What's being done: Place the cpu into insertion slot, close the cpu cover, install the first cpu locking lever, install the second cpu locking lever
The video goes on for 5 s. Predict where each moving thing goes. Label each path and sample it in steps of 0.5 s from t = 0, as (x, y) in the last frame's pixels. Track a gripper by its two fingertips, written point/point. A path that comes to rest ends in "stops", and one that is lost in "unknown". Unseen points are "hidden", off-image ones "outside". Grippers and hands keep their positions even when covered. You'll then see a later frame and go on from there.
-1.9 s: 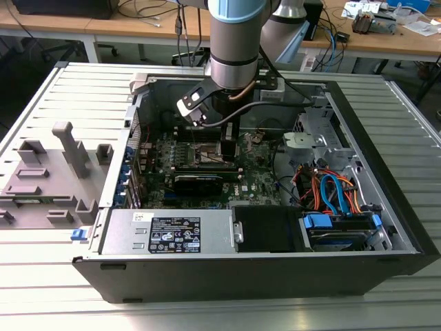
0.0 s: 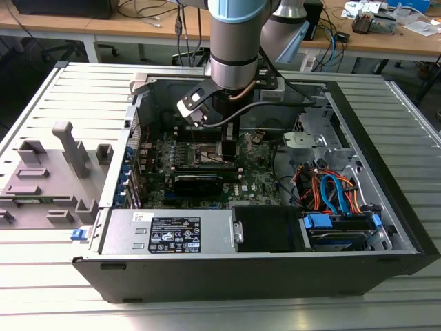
square silver cpu: (227, 147) (227, 147) (227, 147) (226, 147) (225, 147) (224, 146) (222, 145) (221, 144) stops
gripper: (229, 160)/(230, 145) (229, 160)/(230, 145) (229, 160)/(230, 145) (228, 159)/(229, 144) (227, 156)/(228, 141) (227, 154)/(227, 140) (226, 154)/(225, 140) (223, 155)/(222, 140) (221, 156)/(220, 142) stops

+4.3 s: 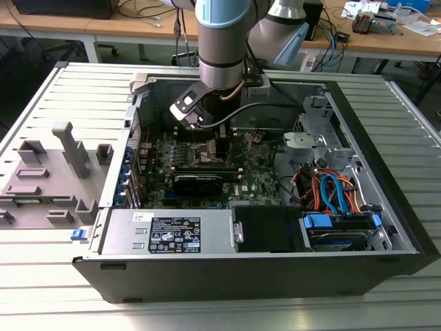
gripper: (220, 157)/(219, 142) (220, 157)/(219, 143) (220, 157)/(219, 143) (218, 157)/(217, 143) (216, 159)/(215, 144) (215, 160)/(214, 146) (215, 161)/(213, 146) stops

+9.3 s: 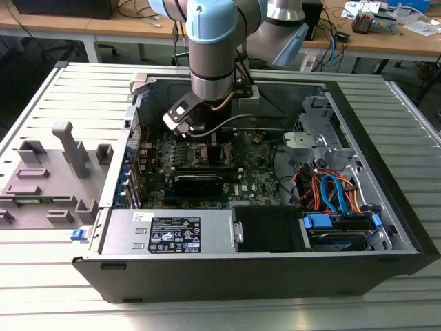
gripper: (213, 164)/(213, 148) (214, 163)/(213, 147) (214, 160)/(213, 144) (214, 158)/(213, 146) (215, 153)/(215, 150) (215, 149)/(215, 149) (215, 147)/(215, 147) (212, 149)/(212, 148) (212, 152)/(212, 152) (212, 149)/(212, 149) (212, 147)/(212, 147)

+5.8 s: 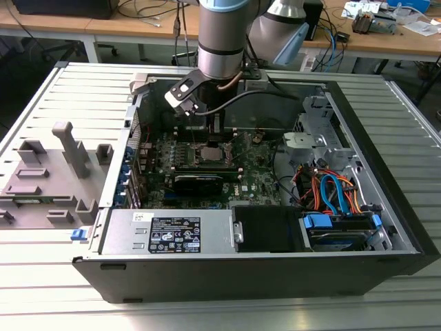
gripper: (212, 147)/(212, 147) (214, 147)/(214, 146) (215, 146)/(215, 145) (217, 144)/(217, 144) (218, 143)/(218, 143) (221, 141)/(221, 141) (223, 140)/(223, 140) (227, 139)/(227, 139) (231, 138)/(231, 138) (236, 137)/(236, 137) (241, 136)/(241, 136)

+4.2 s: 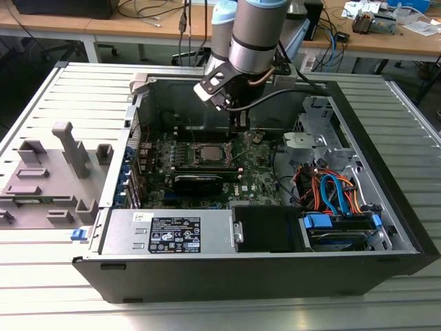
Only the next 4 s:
gripper: (233, 138)/(233, 138) (237, 137)/(237, 137) (243, 136)/(243, 135) (249, 135)/(249, 134) (253, 134)/(253, 134) (257, 135)/(257, 134) (257, 138)/(257, 137) (257, 139)/(257, 139) (254, 141)/(254, 141)

